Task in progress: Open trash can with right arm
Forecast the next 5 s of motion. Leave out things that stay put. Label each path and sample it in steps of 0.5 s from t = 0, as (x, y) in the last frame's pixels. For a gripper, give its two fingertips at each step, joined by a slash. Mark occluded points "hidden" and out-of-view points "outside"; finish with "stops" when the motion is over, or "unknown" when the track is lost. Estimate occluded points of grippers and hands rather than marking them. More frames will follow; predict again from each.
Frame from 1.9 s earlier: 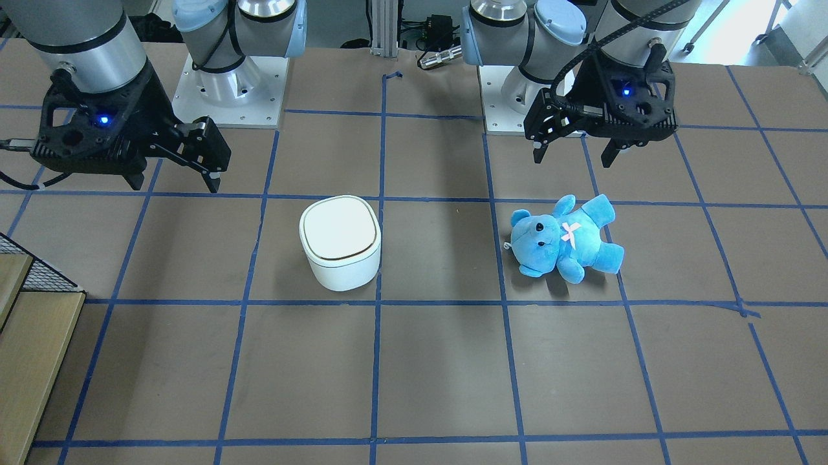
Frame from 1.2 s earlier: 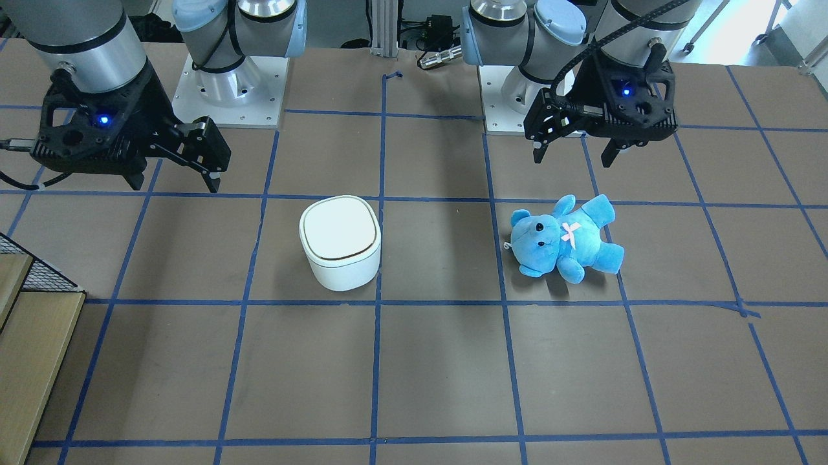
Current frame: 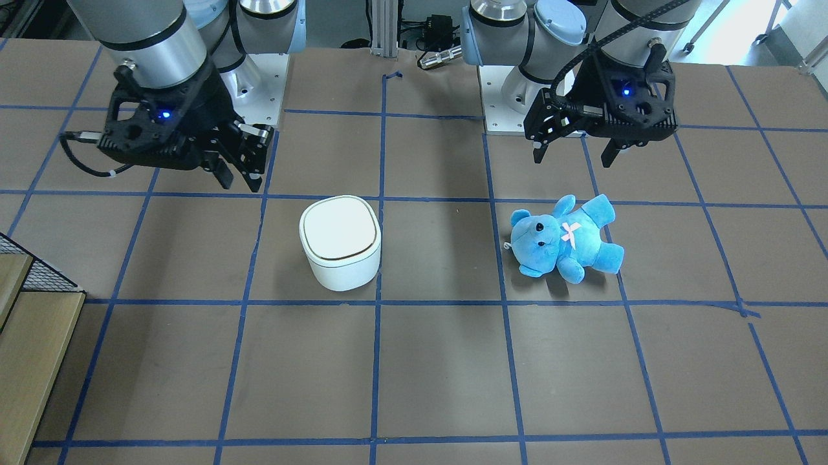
white trash can lid: (340, 226) (340, 226) (340, 226) (340, 226) (340, 226) (340, 226) (341, 226) (341, 225) (345, 221) (349, 215) (354, 210)
robot's right gripper: (259, 187)/(225, 183) (293, 185)/(293, 185) (302, 203)/(302, 203) (324, 210)/(324, 210) (330, 214)/(330, 214) (327, 219)/(327, 219) (325, 221)/(325, 221) (325, 222)/(325, 222) (315, 211)/(315, 211) (275, 193)/(275, 193) (229, 202)/(201, 201)

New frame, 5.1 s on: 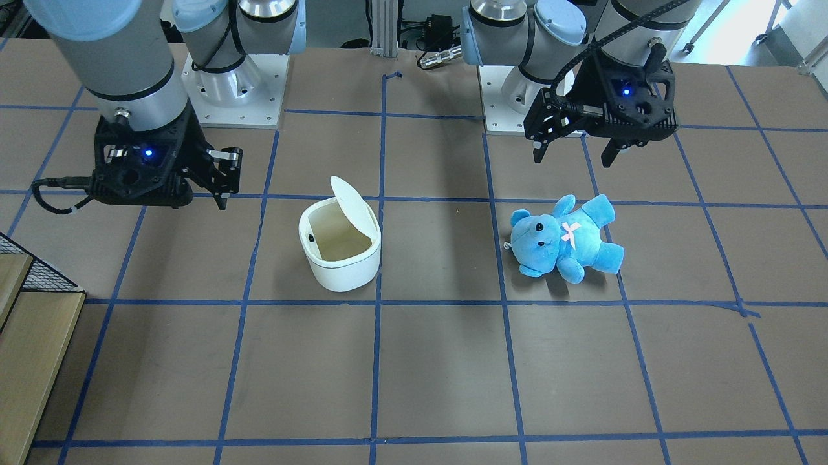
robot's right gripper: (222, 204)/(184, 203) (203, 204)/(131, 206) (216, 191)/(149, 193) (221, 185)/(155, 186) (203, 183)/(131, 182) (199, 162)/(126, 160) (201, 150)/(129, 146) (199, 156)/(126, 153) (194, 171)/(119, 166) stops

